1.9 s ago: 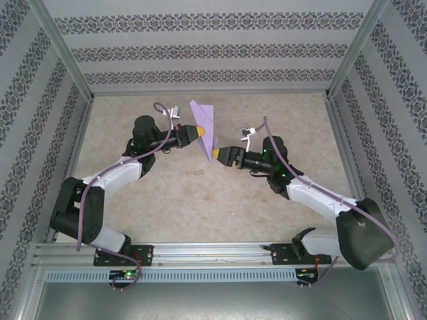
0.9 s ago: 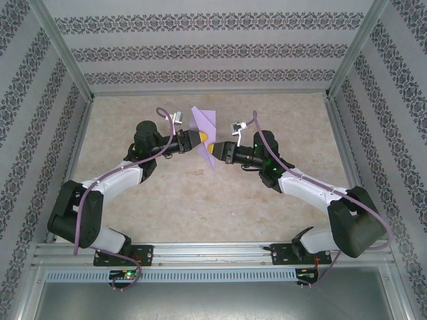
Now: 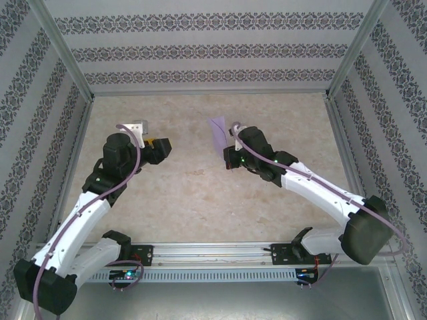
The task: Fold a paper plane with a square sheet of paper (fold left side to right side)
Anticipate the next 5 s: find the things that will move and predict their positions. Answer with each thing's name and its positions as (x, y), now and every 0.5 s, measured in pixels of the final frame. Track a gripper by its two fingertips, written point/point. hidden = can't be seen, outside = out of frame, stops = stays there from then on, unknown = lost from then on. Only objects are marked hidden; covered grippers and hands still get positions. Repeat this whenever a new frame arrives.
purple folded paper: (220, 138) (223, 151) (226, 162) (228, 164) (228, 164) (228, 164) (228, 164) (229, 164) (223, 165) (214, 170) (209, 175)
robot's left gripper: (157, 140)/(169, 140) (138, 143)/(154, 141) (135, 141)/(151, 138) (142, 143)/(157, 140) (160, 149)/(173, 147) (189, 162)/(198, 160) (209, 161)/(217, 158) (217, 160)/(222, 158) (220, 159)/(221, 159) (205, 161)/(205, 161) (204, 168)/(204, 168)
robot's right gripper: (225, 153)/(225, 153) (231, 158)/(232, 157) (227, 172)/(231, 169) (217, 181)/(229, 172) (214, 170)/(237, 163) (238, 159)/(259, 163) (246, 157)/(262, 164) (250, 158)/(265, 165) (249, 158)/(262, 164) (228, 163)/(239, 165) (213, 168)/(221, 168)

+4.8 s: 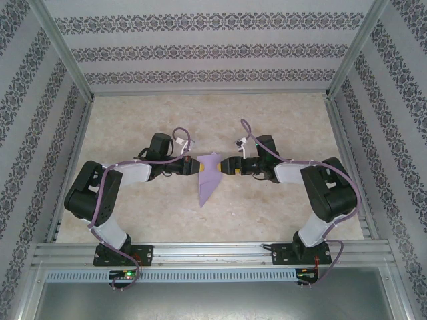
robot's left gripper: (203, 168)/(203, 168) (203, 167)/(203, 167) (201, 168)/(201, 168) (198, 169)/(200, 169) (189, 166)/(195, 169) (202, 187)/(209, 193) (211, 187)/(219, 196) (207, 187)/(214, 197) (209, 189)/(212, 194) (212, 192)/(213, 194) (213, 192)/(214, 193)
robot's right gripper: (218, 167)/(227, 168) (212, 168)/(218, 168) (213, 164)/(216, 164) (216, 162)/(216, 162) (221, 165)/(221, 165) (223, 166)/(223, 166) (224, 165)/(224, 165) (224, 166)/(224, 166) (224, 165)/(224, 165) (226, 165)/(228, 167) (243, 158)/(248, 163)

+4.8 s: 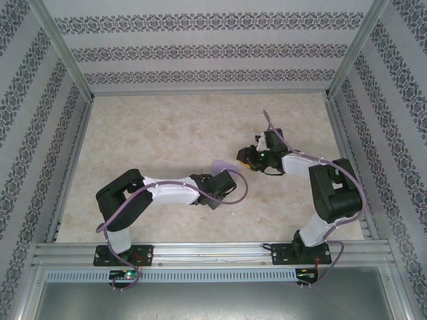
robot's left gripper: (212, 192)/(214, 194) (216, 191)/(217, 191) (215, 190)/(216, 191) (210, 190)/(211, 190) (211, 186)/(212, 186) (212, 186)/(212, 186) (212, 185)/(213, 185) (212, 185)/(213, 185) (212, 185)/(213, 185) (211, 184)/(214, 183) (209, 179)/(213, 178)
robot's right gripper: (236, 159)/(241, 162) (246, 161)/(252, 166) (241, 163)/(246, 167) (229, 164)/(236, 168) (223, 167)/(230, 170) (220, 167)/(227, 170) (216, 167)/(223, 170) stops

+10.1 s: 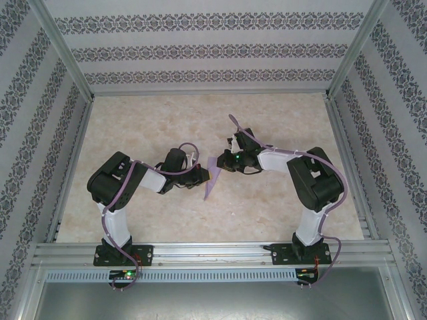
robot's left gripper: (211, 177)/(211, 177) (210, 177)/(210, 177) (210, 177)/(210, 177) (202, 174)/(205, 173) (206, 173)/(207, 173) (216, 176)/(217, 176) (213, 182)/(214, 182) stops

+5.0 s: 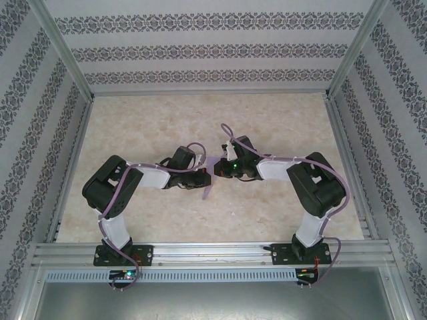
robot's right gripper: (214, 172)/(214, 172) (213, 172)/(213, 172) (216, 169)/(216, 169) (221, 164)/(221, 164) (224, 160)/(224, 160) (234, 146)/(234, 146) (217, 156)/(217, 156) (211, 169)/(211, 169) stops

